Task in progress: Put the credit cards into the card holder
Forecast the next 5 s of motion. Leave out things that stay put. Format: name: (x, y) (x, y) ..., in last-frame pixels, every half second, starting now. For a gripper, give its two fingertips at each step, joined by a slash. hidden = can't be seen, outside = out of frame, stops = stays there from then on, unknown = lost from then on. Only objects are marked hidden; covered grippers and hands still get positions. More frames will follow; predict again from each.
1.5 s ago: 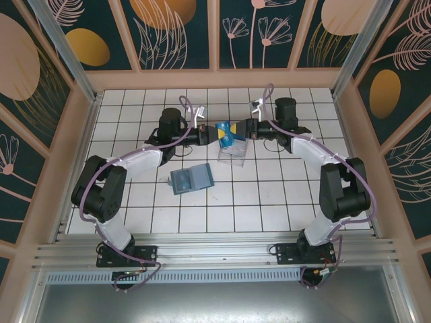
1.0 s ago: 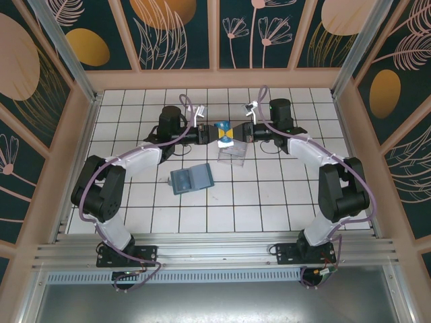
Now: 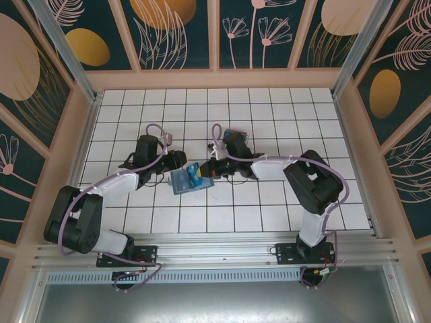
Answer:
blue credit card: (195, 174) (195, 176) (195, 177) (194, 176) (194, 177) (192, 178) (190, 178) stops
robot's left gripper: (182, 158)/(187, 157) (169, 173)/(175, 171) (167, 179)/(170, 178) (170, 178)/(171, 178) stops
robot's right gripper: (198, 174)/(199, 174) (198, 179)/(198, 179) (198, 176)/(198, 176) (197, 175)/(197, 175) (197, 177)/(198, 177) (198, 178)/(199, 178) (197, 178)/(197, 178) (190, 179)/(190, 180) (186, 179)/(193, 179) (194, 176)/(202, 176) (197, 173)/(204, 172)

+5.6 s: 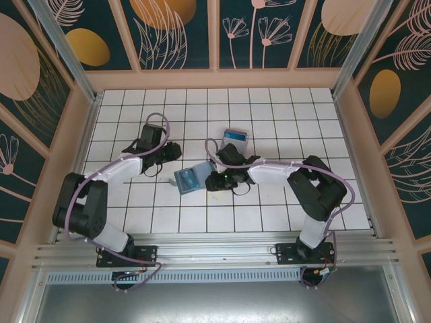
blue credit card: (188, 180) (188, 179) (189, 176) (187, 177) (185, 179) (186, 183) (200, 179) stops
teal folding card holder: (196, 178) (193, 176) (184, 170) (183, 171) (182, 172) (182, 176) (193, 179) stops
robot's left gripper: (174, 152)/(179, 151) (176, 175)/(180, 175) (189, 189)/(191, 188) (187, 158)/(190, 157) (171, 145)/(175, 144) (168, 161)/(171, 160) (170, 180)/(172, 179) (170, 160)/(174, 158) (196, 141)/(202, 139) (215, 141)/(221, 139) (216, 144)/(221, 143)
robot's right gripper: (208, 187)/(213, 187) (203, 180)/(209, 180) (185, 156)/(190, 156) (197, 151)/(203, 151) (184, 182)/(189, 180) (187, 191)/(192, 190) (204, 175)/(209, 174) (216, 150)/(223, 149) (236, 133)/(248, 132) (235, 134)/(247, 131) (234, 137)/(246, 134)

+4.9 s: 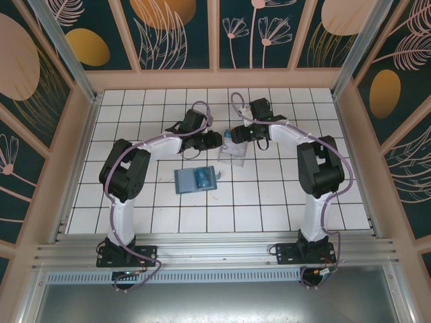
blue credit card: (236, 136) (235, 136) (235, 136) (235, 136) (235, 134) (234, 134) (233, 133) (233, 131) (234, 125) (235, 119) (231, 116)
robot's left gripper: (216, 143)/(221, 142) (216, 148)/(221, 147) (216, 149)/(222, 148) (216, 151)/(221, 150) (216, 151)/(221, 150) (216, 151)/(221, 150) (216, 151)/(221, 150) (215, 151)/(220, 150) (213, 151)/(220, 149) (214, 133)/(219, 129) (219, 121)/(222, 118)
robot's right gripper: (234, 137)/(246, 134) (233, 137)/(245, 134) (234, 137)/(245, 134) (234, 135)/(246, 132) (235, 132)/(245, 129) (236, 131)/(242, 130) (238, 130)/(239, 130) (238, 129)/(238, 128) (242, 121)/(242, 121) (241, 118)/(242, 118) (237, 115)/(238, 115)

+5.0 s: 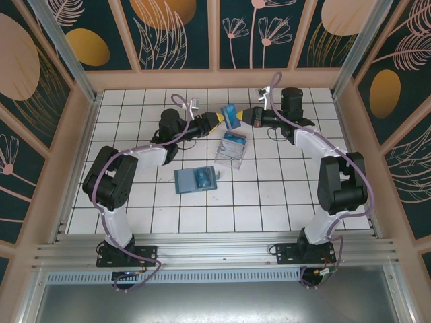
blue credit card: (231, 116) (228, 118) (227, 122) (226, 127) (203, 174) stops
robot's left gripper: (219, 121)/(222, 118) (222, 120)/(222, 120) (222, 122)/(222, 122) (216, 127)/(218, 125) (182, 151)/(186, 148) (167, 173)/(173, 170) (172, 181)/(177, 178) (176, 182)/(180, 179) stops
robot's right gripper: (237, 115)/(238, 115) (233, 116)/(233, 116) (231, 121)/(234, 122) (230, 124)/(230, 124) (206, 171)/(206, 171) (204, 177)/(204, 177) stops

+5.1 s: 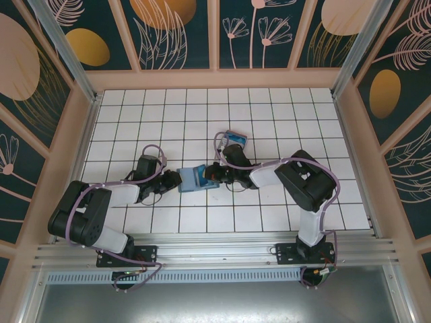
blue credit card: (202, 176) (198, 176) (194, 176) (195, 176) (193, 176) (193, 176) (193, 176) (192, 176) (192, 176) hidden hidden
robot's right gripper: (205, 175)/(205, 175) (197, 175)/(198, 175) (195, 175)/(200, 175) (201, 174)/(204, 174) (199, 174)/(202, 174) (194, 175)/(197, 175) (208, 163)/(215, 163) (216, 166)/(224, 166) (218, 164)/(219, 164) (199, 166)/(200, 166) (186, 174)/(187, 174)

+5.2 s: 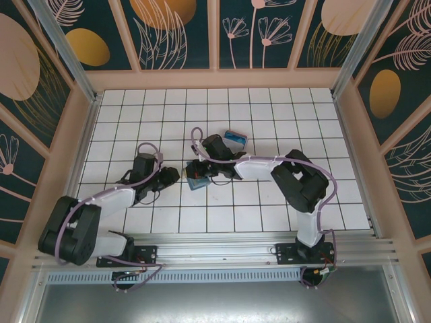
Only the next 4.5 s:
teal folding card holder: (198, 175) (201, 175) (201, 174) (202, 174) (201, 174) hidden hidden hidden (205, 181) (205, 181)
robot's left gripper: (174, 177)/(178, 175) (165, 175)/(169, 172) (167, 175)/(171, 173) (185, 162)/(189, 160) (189, 175)/(191, 174) (188, 178)/(190, 177) (182, 173)/(186, 171) (176, 171)/(180, 170) (172, 171)/(176, 169) (182, 171)/(185, 170)
robot's right gripper: (186, 174)/(187, 174) (184, 181)/(187, 181) (180, 173)/(187, 172) (206, 168)/(214, 168) (204, 173)/(213, 173) (198, 174)/(201, 174) (221, 163)/(224, 162) (207, 178)/(212, 176) (198, 175)/(209, 170) (223, 166)/(231, 166)

